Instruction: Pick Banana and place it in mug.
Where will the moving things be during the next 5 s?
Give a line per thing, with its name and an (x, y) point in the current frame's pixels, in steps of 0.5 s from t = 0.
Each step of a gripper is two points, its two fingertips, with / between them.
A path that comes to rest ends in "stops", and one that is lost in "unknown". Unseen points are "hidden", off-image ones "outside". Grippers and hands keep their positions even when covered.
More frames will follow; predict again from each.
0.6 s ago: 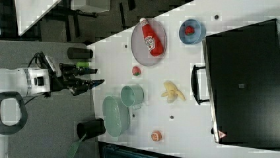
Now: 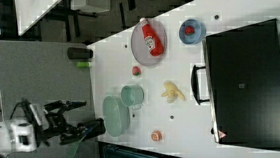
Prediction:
peeled yellow toy banana: (173, 92) (173, 92) (173, 92) (173, 92) (171, 91) (169, 91) (147, 95) (123, 100) (108, 103) (112, 103) (116, 103)
black robot gripper: (86, 103)/(98, 124) (129, 100)/(141, 111) (154, 98)/(165, 103) (166, 95)/(175, 98) (169, 94)/(176, 96) (171, 93)/(174, 94) (150, 98)/(153, 99) (126, 103)/(129, 104) (111, 106)/(114, 108) (114, 106)/(117, 108) (117, 106)/(120, 108)

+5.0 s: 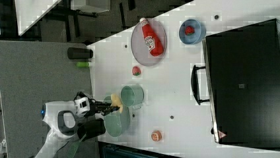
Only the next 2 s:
peeled yellow toy banana: (116, 103) (123, 100) (129, 97) (132, 96) (132, 96)
black robot gripper: (117, 106)/(120, 108) (116, 102)/(121, 107) (114, 98)/(122, 107) (104, 96)/(114, 112) (89, 95)/(101, 121)

